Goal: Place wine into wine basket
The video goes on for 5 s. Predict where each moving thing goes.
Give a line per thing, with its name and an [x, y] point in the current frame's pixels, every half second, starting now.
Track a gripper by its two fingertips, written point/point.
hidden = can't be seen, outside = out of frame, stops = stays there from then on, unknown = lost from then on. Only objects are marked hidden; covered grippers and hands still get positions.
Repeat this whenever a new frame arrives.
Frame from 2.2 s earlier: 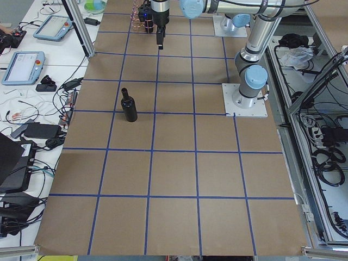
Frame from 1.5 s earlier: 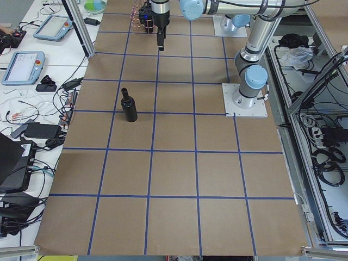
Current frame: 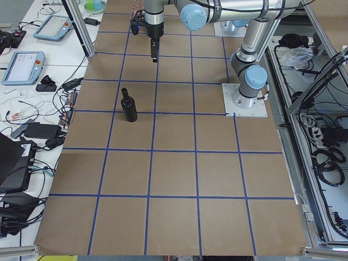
dark wine bottle: [129, 107] [129, 107] [129, 107] [129, 107] [129, 107] [129, 107] [129, 107] [129, 104] [129, 100] [134, 86] [141, 65]
robot's left gripper: [155, 62]/[156, 50] [137, 73]/[138, 60] [123, 88]/[124, 74] [121, 99]/[122, 85] [122, 101]/[124, 88] [124, 102]/[126, 90] [125, 102]/[126, 93] [127, 99]/[128, 95] [128, 94]/[128, 89] [129, 74]/[129, 70] [140, 55]/[140, 51]

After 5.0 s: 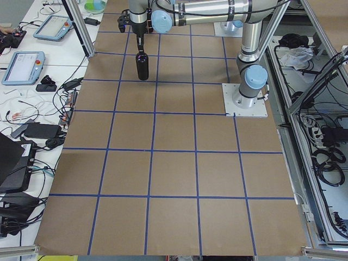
dark wine bottle: [142, 64] [152, 59] [162, 54] [172, 49] [173, 49] stops
robot's left gripper: [142, 54]/[142, 50] [156, 45]/[156, 42] [166, 39]/[166, 35] [172, 40]/[171, 36] [173, 39]/[173, 35] [174, 38]/[174, 35] [174, 38]/[174, 35] [174, 37]/[174, 32] [168, 30]/[166, 20] [157, 39]/[155, 27] [154, 51]/[152, 38]
robot's right gripper: outside outside outside outside outside outside outside outside outside outside [169, 13]/[170, 5]

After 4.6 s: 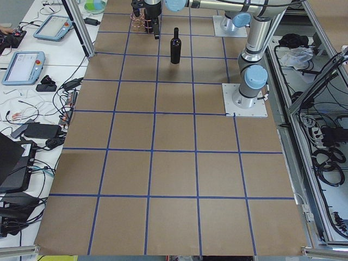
dark wine bottle: [176, 48] [176, 48] [176, 48] [176, 48] [175, 47] [173, 38] [170, 29] hidden hidden hidden hidden
robot's left gripper: [156, 42]/[154, 30] [155, 51]/[153, 39] [162, 52]/[159, 39] [164, 55]/[162, 42] [164, 55]/[163, 43] [164, 56]/[163, 44] [163, 53]/[162, 41] [164, 45]/[164, 33] [165, 40]/[166, 30] stops
robot's right gripper: outside [171, 19]/[172, 11] [173, 34]/[174, 26] [173, 38]/[174, 29] [173, 37]/[174, 33] [172, 33]/[172, 30] [169, 18]/[169, 15] outside outside outside outside

